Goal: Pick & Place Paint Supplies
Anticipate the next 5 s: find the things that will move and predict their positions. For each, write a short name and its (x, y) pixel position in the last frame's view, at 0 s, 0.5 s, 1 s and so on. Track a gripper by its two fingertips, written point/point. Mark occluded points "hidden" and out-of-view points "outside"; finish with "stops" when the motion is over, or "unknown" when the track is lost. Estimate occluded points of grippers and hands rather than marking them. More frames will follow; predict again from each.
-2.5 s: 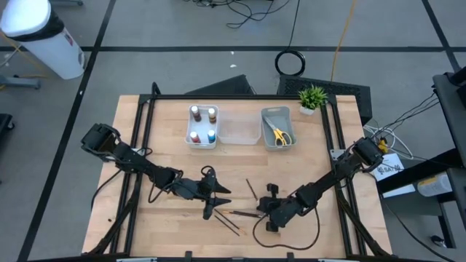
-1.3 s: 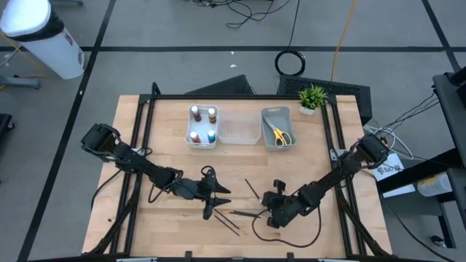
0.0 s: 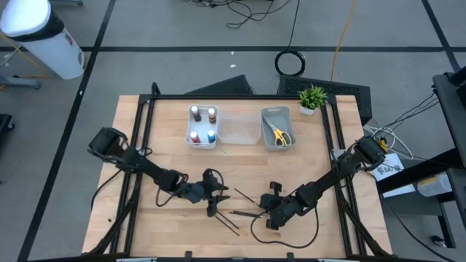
robot's left gripper: (229, 188)/(230, 196) (236, 187)/(237, 195) (237, 189)/(237, 197) (238, 187)/(238, 195) (239, 194)/(239, 194) (240, 194)/(240, 194) (241, 184)/(241, 189) (241, 186)/(240, 194) (240, 186)/(240, 193) (240, 190)/(239, 192) (239, 193)/(239, 194)

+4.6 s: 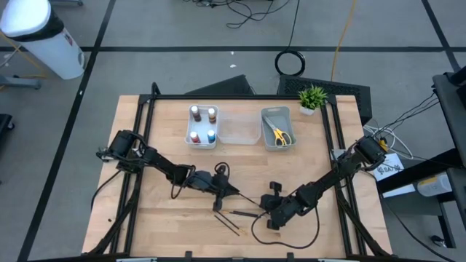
thin dark paintbrush: (248, 198) (247, 195) (241, 159) (238, 135) (239, 137) stops
black paintbrush with pale tip: (248, 214) (248, 214) (248, 214) (248, 214) (248, 214) (248, 214) hidden hidden (267, 191) (271, 187) (271, 187)
black paintbrush with orange bristles: (230, 222) (230, 222) (230, 222) (230, 222) (230, 222) (230, 222) (230, 221) (237, 211) (254, 189) (263, 181) (264, 181)
slim black paintbrush: (227, 226) (227, 226) (227, 226) (227, 226) (227, 226) (227, 226) (228, 223) (234, 213) (250, 192) (258, 187) (260, 186)
dark paintbrush with gold tip: (239, 213) (239, 213) (239, 213) (239, 213) (239, 213) (239, 213) (235, 214) (242, 207) (263, 189) (275, 179) (280, 178)
robot's left gripper: (239, 192)/(239, 193) (240, 191)/(240, 191) (233, 155)/(233, 156) (234, 131)/(234, 132) (233, 124)/(235, 131) (235, 155)/(234, 163) (234, 171)/(230, 179) stops
robot's right gripper: (262, 206)/(262, 206) (260, 208)/(260, 208) (259, 207)/(259, 207) (258, 202)/(258, 202) (256, 199)/(256, 199) (242, 226)/(242, 226) (227, 233)/(227, 233) (235, 211)/(235, 211) (243, 211)/(243, 211) (279, 177)/(279, 177) (287, 171)/(287, 171)

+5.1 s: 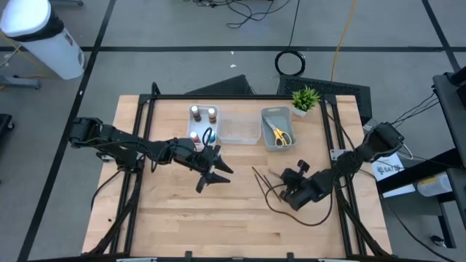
robot's left gripper: (233, 174)/(229, 182) (233, 171)/(231, 179) (233, 171)/(231, 179) (234, 169)/(232, 178) (233, 178)/(231, 188) (255, 186)/(254, 196) (266, 176)/(267, 185) (267, 173)/(268, 182) (265, 172)/(266, 181) (262, 173)/(263, 180) (263, 177)/(263, 178)
robot's right gripper: (284, 174)/(284, 174) (278, 179)/(278, 179) (291, 180)/(291, 180) stops

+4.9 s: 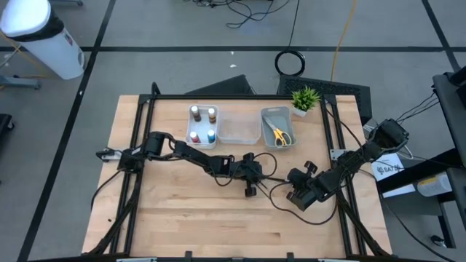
black paintbrush with pale tip: (271, 178) (270, 177) (266, 162) (248, 144) (233, 129) stops
robot's left gripper: (263, 177)/(263, 178) (264, 175)/(264, 176) (259, 164)/(259, 164) (233, 145)/(233, 145) (226, 129)/(227, 131) (228, 132)/(231, 137) (233, 148)/(234, 154) (234, 154)/(235, 160) stops
robot's right gripper: (291, 181)/(291, 181) (290, 182)/(290, 182) (289, 183)/(289, 183) (288, 184)/(288, 184) (284, 183)/(284, 183) (278, 185)/(278, 185) (262, 195)/(262, 194) (266, 197)/(267, 191) (267, 196)/(268, 192) (270, 200)/(270, 198) (270, 199)/(270, 198)

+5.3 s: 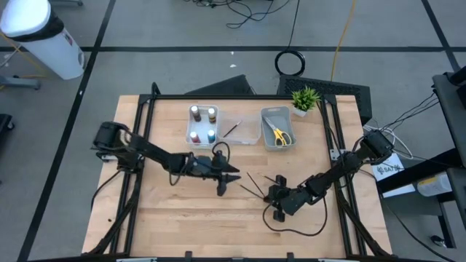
black paintbrush with orange bristles: (257, 186) (257, 186) (256, 183) (253, 169) (243, 139) (240, 131) (243, 134) stops
slim black paintbrush: (252, 192) (252, 192) (252, 193) (252, 198) (251, 210) (250, 216) stops
dark paintbrush with gold tip: (273, 180) (273, 180) (273, 180) (273, 180) (273, 180) (273, 180) (273, 180) (271, 183) (267, 187) (263, 190) (261, 189)
robot's left gripper: (238, 170)/(239, 177) (251, 175)/(251, 181) (263, 185)/(264, 188) (261, 170)/(261, 170) (247, 129)/(247, 129) (246, 121)/(247, 123) (246, 122)/(250, 129) (242, 152)/(244, 162) (247, 166)/(249, 176) (247, 167)/(249, 176) (245, 183)/(245, 193)
robot's right gripper: (270, 199)/(270, 198) (270, 199)/(270, 198) (270, 199)/(270, 198) (264, 204)/(264, 203) (263, 201)/(263, 200) (262, 199)/(262, 198) (262, 199)/(262, 198) (266, 181)/(266, 181) (270, 175)/(270, 175) (257, 189)/(257, 189) (251, 191)/(251, 190)

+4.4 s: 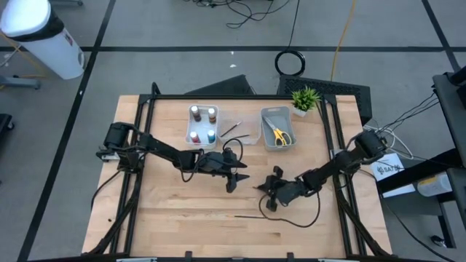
dark paintbrush with gold tip: (264, 190) (261, 189) (259, 189) (258, 189) (260, 191) (261, 193) (261, 193) (261, 193) (260, 194) (258, 197) (257, 201)
robot's left gripper: (247, 166)/(249, 176) (245, 180)/(246, 190) (248, 186)/(248, 190) (243, 186)/(244, 186) (248, 180)/(248, 180) (245, 182)/(245, 183) (244, 183)/(244, 183) (244, 183)/(244, 183) (244, 183)/(244, 183) (244, 182)/(244, 183) (248, 189)/(248, 190)
robot's right gripper: (259, 187)/(259, 187) (251, 191)/(251, 191) (251, 193)/(251, 193) (259, 190)/(259, 190) (260, 191)/(260, 191) (262, 191)/(262, 191) (272, 203)/(273, 198) (270, 204)/(274, 197) (269, 209)/(271, 204) (269, 204)/(269, 204) (268, 203)/(268, 202)

